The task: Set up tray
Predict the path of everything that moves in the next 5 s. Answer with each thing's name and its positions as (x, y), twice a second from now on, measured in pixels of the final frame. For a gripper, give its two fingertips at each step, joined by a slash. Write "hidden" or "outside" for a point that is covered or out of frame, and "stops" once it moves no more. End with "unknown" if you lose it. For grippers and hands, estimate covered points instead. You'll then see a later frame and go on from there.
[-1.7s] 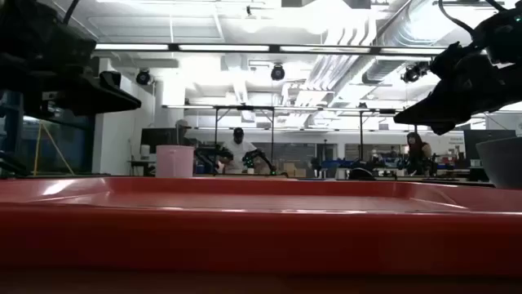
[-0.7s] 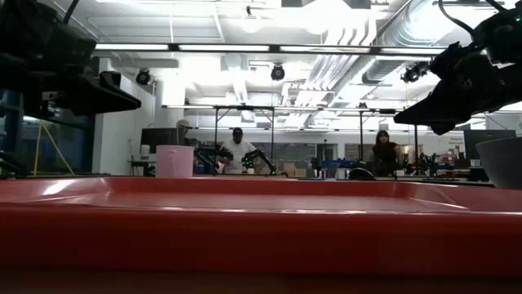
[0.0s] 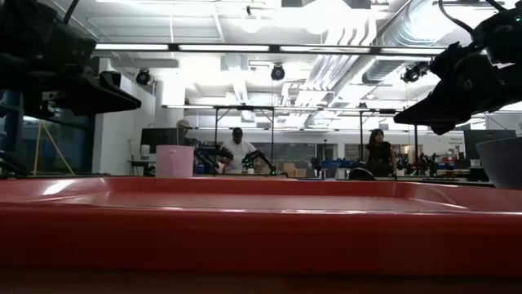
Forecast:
robot's left gripper: (140, 106)/(134, 107) (141, 104)/(135, 105) (141, 104)/(136, 105) (141, 105)/(136, 104) (142, 105)/(137, 104) (150, 54)/(147, 52) (142, 22)/(143, 22) (118, 73)/(120, 73) (155, 85)/(152, 85) (149, 82)/(157, 80) (152, 113)/(159, 111)
robot's right gripper: (395, 120)/(395, 121) (395, 121)/(395, 121) (395, 121)/(395, 121) (394, 118)/(394, 118) (392, 109)/(392, 109) (389, 59)/(389, 59) (388, 6)/(388, 6) (382, 17)/(382, 18) (379, 30)/(379, 30) (378, 26)/(378, 26) (379, 23)/(379, 23)

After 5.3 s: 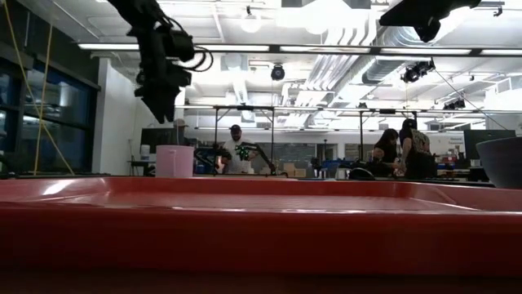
pink mug: (175, 163) (175, 163) (175, 163) (175, 163) (175, 163) (186, 147) (228, 89) (276, 60) (290, 66) (294, 61) (299, 56)
robot's left gripper: (163, 126)/(172, 124) (161, 143)/(171, 144) (163, 151)/(172, 152) (164, 155)/(172, 155) (167, 160)/(170, 161) (172, 157)/(173, 157) (218, 93)/(218, 93) (267, 72)/(267, 71) (278, 76)/(279, 75) (282, 73)/(282, 72) (291, 64)/(291, 63)
robot's right gripper: (379, 21)/(379, 21) (379, 21)/(379, 21) (379, 21)/(379, 21) (379, 20)/(379, 20) (379, 20)/(379, 20) (379, 21)/(379, 21) (360, 20)/(360, 20) (309, 40)/(309, 40) (300, 44)/(303, 47) (298, 39)/(301, 44) (291, 48)/(294, 52)

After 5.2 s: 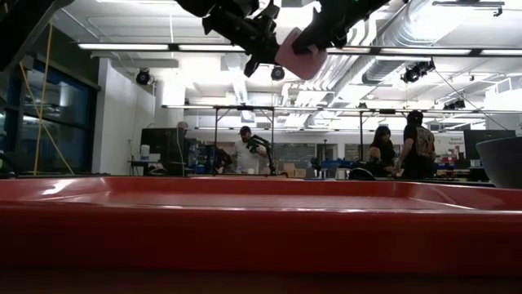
pink mug: (301, 54) (310, 57) (317, 48) (340, 38) (348, 64) (341, 114) (341, 152) (345, 158) (342, 156) (355, 156) (364, 156)
robot's left gripper: (290, 65)/(291, 64) (290, 67)/(291, 63) (286, 69)/(293, 61) (272, 78)/(277, 68) (277, 71)/(279, 61) (278, 70)/(279, 60) (277, 71)/(278, 61) stops
robot's right gripper: (291, 48)/(293, 51) (292, 42)/(293, 42) (298, 36)/(298, 36) outside (333, 20)/(333, 20) (316, 87)/(316, 87) (307, 129)/(307, 129) (318, 148)/(319, 152) (326, 150)/(331, 167) (353, 118)/(358, 136) (368, 87)/(372, 103)

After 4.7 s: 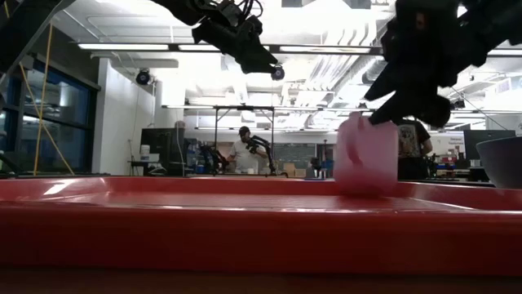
pink mug: (365, 155) (363, 156) (356, 159) (347, 160) (341, 161) stops
robot's left gripper: (276, 73)/(276, 63) (276, 73)/(276, 63) (275, 74)/(275, 65) (252, 91)/(251, 82) (205, 107)/(210, 94) (184, 148)/(193, 131) (184, 171)/(200, 160) (194, 180)/(211, 170) (196, 188)/(214, 177) (204, 187)/(221, 175) (207, 188)/(213, 184)
robot's right gripper: (364, 101)/(368, 119) (367, 87)/(371, 104) (348, 75)/(351, 91) (326, 44)/(329, 58) (340, 20)/(345, 31) (340, 7)/(343, 18) outside/(340, 12) outside/(338, 5) outside/(337, 2) stops

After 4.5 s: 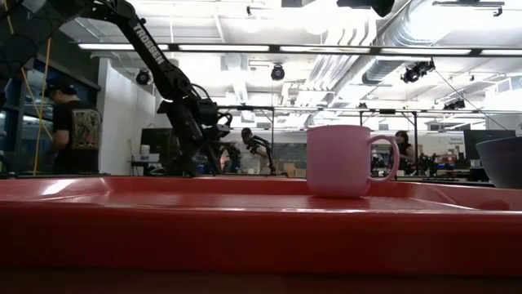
coral plate: (248, 180) (250, 177) (252, 175) (248, 161) (233, 109) (180, 70) (118, 65) (98, 95) (139, 132) (232, 164) (336, 183)
robot's left gripper: (204, 187)/(221, 175) (207, 188)/(213, 184) (218, 185)/(219, 184) (213, 153)/(214, 153) (201, 101)/(201, 101) (159, 65)/(159, 64) (104, 54)/(104, 54) (99, 87)/(100, 87) (120, 123)/(121, 122) (174, 152)/(175, 150) (239, 168)/(240, 167)
robot's right gripper: outside/(337, 2) outside/(337, 1) outside/(337, 1) outside/(338, 4) outside/(340, 8) stops

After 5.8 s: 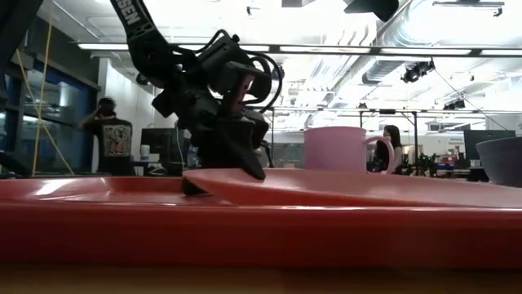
coral plate: (375, 191) (369, 191) (378, 193) (389, 194) (392, 194) (387, 195) stops
robot's left gripper: (258, 186)/(259, 185) (255, 191)/(256, 189) (272, 187)/(281, 166) (278, 178)/(290, 145) (280, 150)/(289, 122) (261, 122)/(268, 101) (192, 63)/(196, 56) (128, 45)/(132, 41) (102, 63)/(106, 58) (96, 57)/(98, 50) (97, 56)/(97, 51)
robot's right gripper: outside/(345, 10) outside/(344, 10) outside/(344, 10) outside/(344, 10) outside/(344, 10) (350, 0)/(346, 13) outside/(348, 9) outside outside/(436, 3) (497, 41)/(497, 58) (481, 95)/(503, 105)

